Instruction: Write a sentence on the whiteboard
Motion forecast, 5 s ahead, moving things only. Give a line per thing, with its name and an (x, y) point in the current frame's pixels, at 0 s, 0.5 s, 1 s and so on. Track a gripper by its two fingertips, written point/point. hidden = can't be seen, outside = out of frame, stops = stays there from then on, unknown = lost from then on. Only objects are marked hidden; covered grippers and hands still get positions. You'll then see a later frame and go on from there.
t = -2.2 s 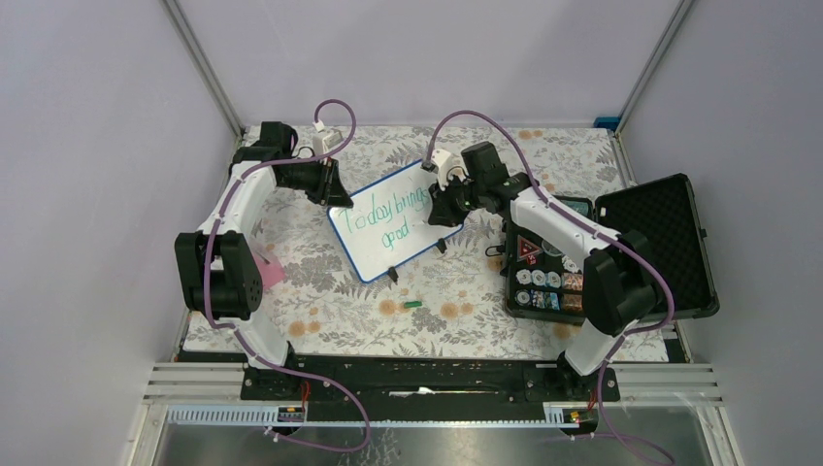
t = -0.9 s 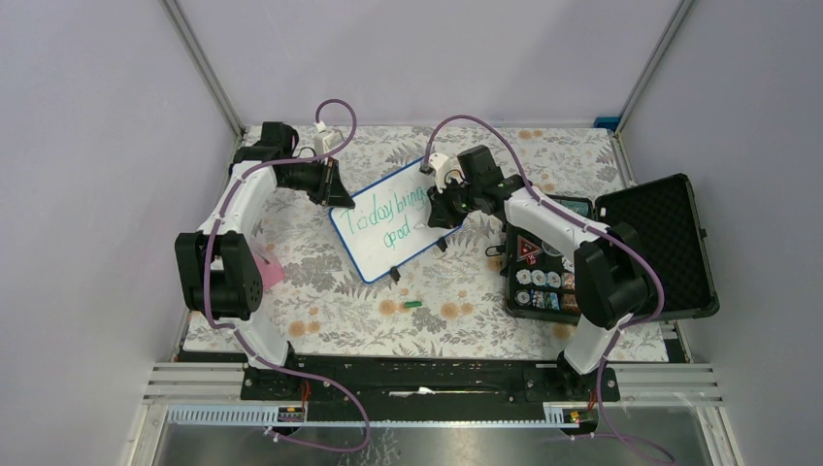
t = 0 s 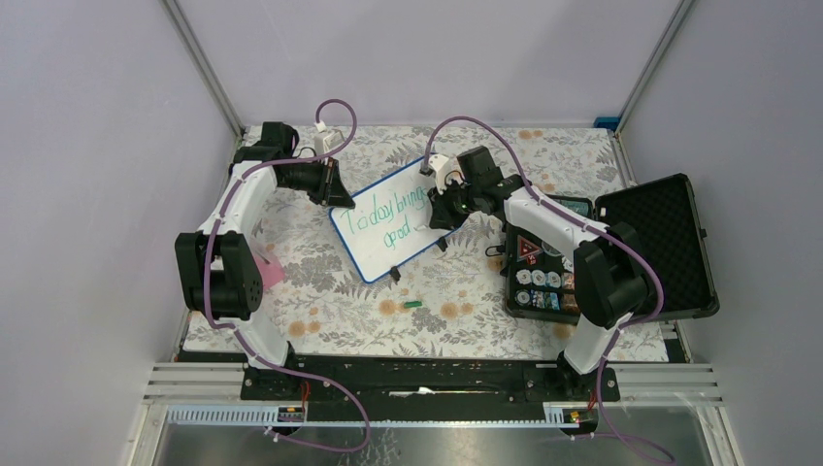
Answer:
white marker pen: (437, 227) (452, 210) (476, 198) (496, 200) (496, 203) (496, 204) (495, 206) (483, 219) (468, 237) (452, 255) (451, 256)
green marker cap: (413, 304) (413, 304) (413, 304) hidden hidden hidden hidden hidden hidden (409, 263) (411, 266)
robot's left gripper: (353, 203)/(354, 204) (340, 176)/(352, 183) (360, 185)/(371, 202) (399, 284)/(402, 300) (410, 302)/(411, 318) (412, 299)/(413, 313) (412, 305)/(412, 308) (415, 263)/(415, 266) (407, 259)/(408, 263) (408, 264)/(408, 267) (409, 268)/(410, 271)
robot's right gripper: (432, 225)/(433, 223) (431, 213)/(433, 211) (473, 198)/(475, 197) (492, 202)/(494, 202) (491, 204)/(493, 203) (490, 204)/(492, 204) (490, 205)/(492, 205) (483, 217)/(484, 217) (457, 250)/(457, 249) (452, 255)/(452, 254) (451, 255)/(451, 255)

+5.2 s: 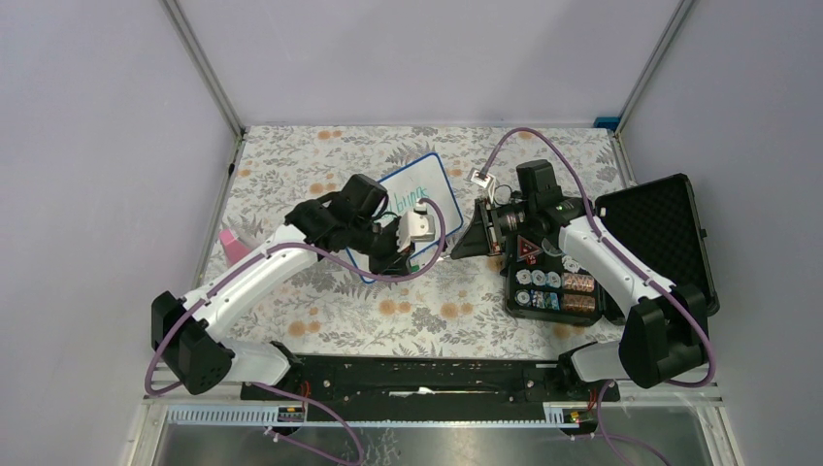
white marker pen: (451, 256) (449, 257) (448, 258) (446, 259) (443, 257) (439, 253) (442, 218) (435, 207) (429, 216) (428, 220) (425, 226)
green marker cap: (411, 268) (413, 268) (413, 267) (416, 267) (417, 266) (413, 262) (415, 222) (404, 211) (400, 219) (399, 222) (397, 231)
robot's left gripper: (410, 271)/(411, 274) (410, 273)/(411, 276) (411, 271)/(412, 274) (415, 270)/(415, 273) (418, 271)/(419, 274) (412, 273)/(413, 276) (390, 205)/(395, 221) (399, 220)/(399, 228) (399, 224)/(399, 226) (399, 228)/(399, 230) (398, 237)/(398, 238)
robot's right gripper: (451, 255)/(451, 254) (449, 256)/(449, 255) (448, 257)/(448, 256) (446, 259)/(446, 258) (437, 261)/(437, 260) (430, 264)/(430, 263) (437, 211)/(437, 211) (427, 209)/(427, 209) (423, 215)/(422, 215) (420, 221)/(419, 220) (415, 229)/(415, 228)

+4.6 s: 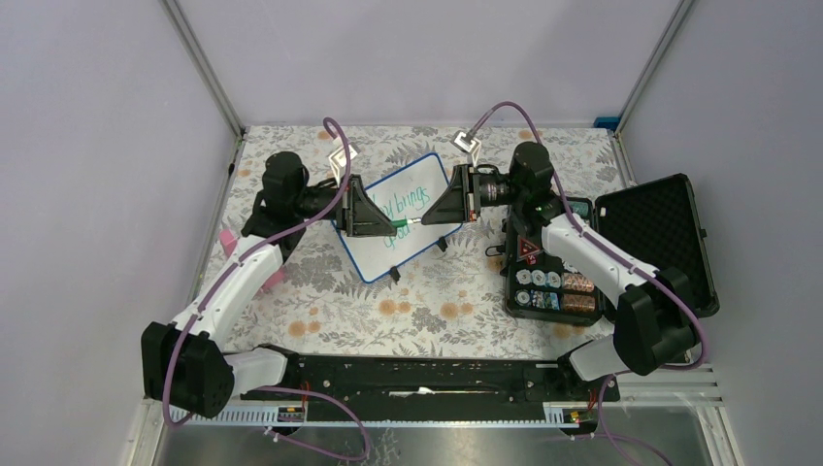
white marker pen: (428, 220) (425, 227) (427, 228) (431, 234) (430, 244) (425, 252) (431, 279) (445, 306) stops
green marker cap: (399, 223) (396, 232) (398, 232) (403, 229) hidden hidden hidden (418, 314) stops
robot's left gripper: (400, 229)/(399, 230) (398, 238)/(398, 239) (388, 213)/(391, 221) (384, 210)/(392, 233) (416, 244)/(419, 260) (416, 255)/(417, 258) (423, 286)/(424, 288) (433, 313)/(434, 315) (433, 309)/(437, 319) (425, 280)/(439, 308) (314, 147)/(343, 158)
robot's right gripper: (420, 221)/(419, 221) (414, 231)/(414, 230) (407, 236)/(407, 236) (427, 236)/(427, 236) (423, 252)/(423, 251) (433, 238)/(435, 237) (500, 177)/(514, 182) (505, 187)/(523, 192) (504, 189)/(520, 193) (503, 191)/(520, 192) (506, 168)/(527, 163)

